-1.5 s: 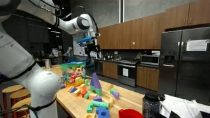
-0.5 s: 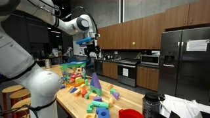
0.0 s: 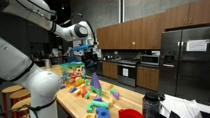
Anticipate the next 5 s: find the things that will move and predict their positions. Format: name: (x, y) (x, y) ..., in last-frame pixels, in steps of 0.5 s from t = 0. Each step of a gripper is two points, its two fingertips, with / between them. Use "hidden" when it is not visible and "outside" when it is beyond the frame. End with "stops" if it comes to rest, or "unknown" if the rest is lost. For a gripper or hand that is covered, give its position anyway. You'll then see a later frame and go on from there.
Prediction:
gripper: (95, 67)/(87, 68) (89, 81)/(80, 81) (89, 81)/(80, 81) (88, 83)/(79, 83) (88, 83)/(79, 83) (88, 82)/(79, 83) (85, 85)/(76, 86) (84, 91)/(74, 91) (84, 93)/(75, 93) (82, 94)/(77, 94) (80, 96)/(79, 96)

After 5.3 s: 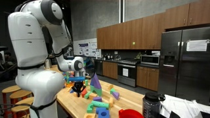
gripper: (79, 97)/(79, 97) (79, 98)/(79, 98) (80, 96)/(80, 96) (83, 95)/(83, 95) (83, 95)/(83, 95) (85, 94)/(85, 94) (87, 94)/(84, 94) (87, 94)/(84, 94) (87, 94)/(84, 94) (89, 93)/(82, 93) (91, 90)/(82, 90)

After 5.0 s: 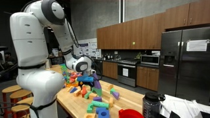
gripper: (91, 90)/(82, 90) (92, 88)/(84, 88) (92, 88)/(84, 88) (92, 88)/(84, 88) (93, 89)/(84, 88) (98, 90)/(90, 89) (102, 93)/(93, 92) (101, 98)/(92, 97) (102, 100)/(92, 100) (103, 101)/(93, 102) (105, 102)/(95, 103)

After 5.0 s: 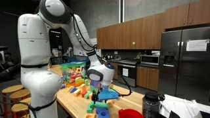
gripper: (105, 102)/(95, 103) (104, 102)/(94, 104) (102, 101)/(93, 104) (102, 101)/(93, 103) (102, 101)/(92, 103) (101, 100)/(92, 102) (101, 100)/(92, 104) (99, 102)/(90, 105) (98, 102)/(89, 106) stops

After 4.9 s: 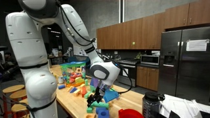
gripper: (97, 103)/(89, 107) (96, 103)/(88, 107) (95, 99)/(88, 104) (91, 96)/(85, 101) (89, 96)/(83, 101) (89, 95)/(82, 99) (88, 96)/(81, 99) (89, 97)/(81, 100) (91, 97)/(84, 101) (92, 96)/(85, 100) (93, 94)/(86, 99)

